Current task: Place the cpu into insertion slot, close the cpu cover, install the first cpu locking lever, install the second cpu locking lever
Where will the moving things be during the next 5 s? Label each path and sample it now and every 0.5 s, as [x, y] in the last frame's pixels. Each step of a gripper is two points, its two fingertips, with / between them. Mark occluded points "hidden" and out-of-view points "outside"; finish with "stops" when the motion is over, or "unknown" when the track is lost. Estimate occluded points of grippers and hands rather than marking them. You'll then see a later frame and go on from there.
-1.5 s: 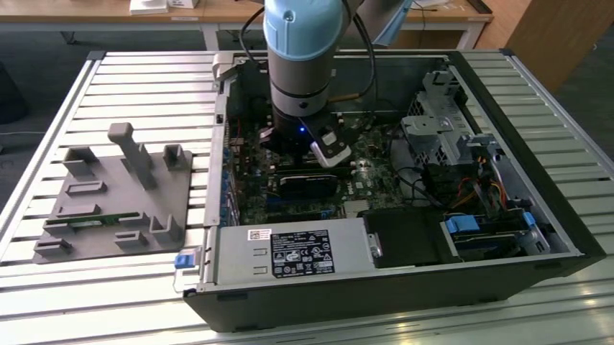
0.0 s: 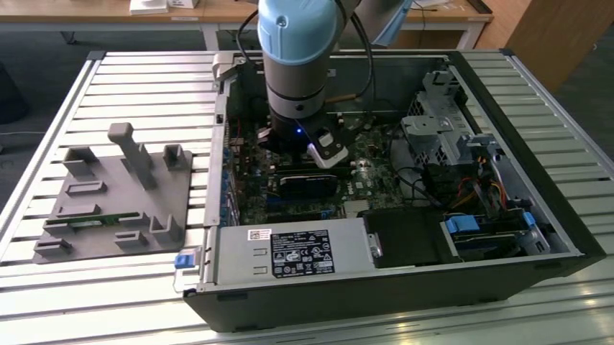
gripper: [296, 164]/[295, 164] [296, 160]/[295, 160] [296, 155]/[295, 156] [296, 151]/[295, 151] [298, 149]/[297, 149] [306, 148]/[305, 148] [315, 146]/[314, 146] [316, 145]/[315, 145] [317, 150]/[316, 150] [317, 154]/[316, 154] [312, 157]/[311, 157]

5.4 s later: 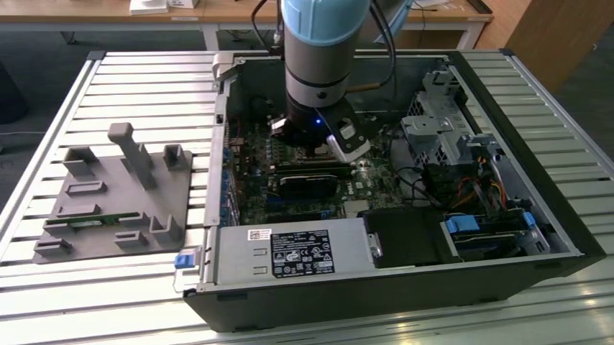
gripper: [309, 159]/[308, 159] [309, 162]/[307, 162] [308, 161]/[307, 161] [307, 163]/[305, 163] [305, 165]/[303, 165] [303, 168]/[301, 168] [301, 170]/[300, 170] stops

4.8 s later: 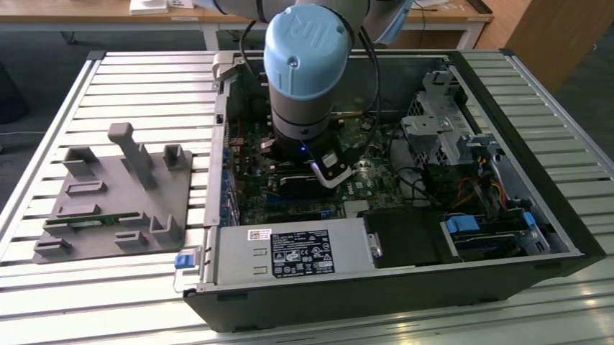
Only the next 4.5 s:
gripper: [298, 170]/[297, 170] [297, 169]/[296, 169] [296, 168]/[295, 168] [295, 167]/[294, 167] [295, 166]/[294, 166] [294, 166]/[293, 166] [294, 161]/[293, 161] [295, 156]/[293, 156] [295, 151]/[293, 151] [295, 150]/[294, 150]

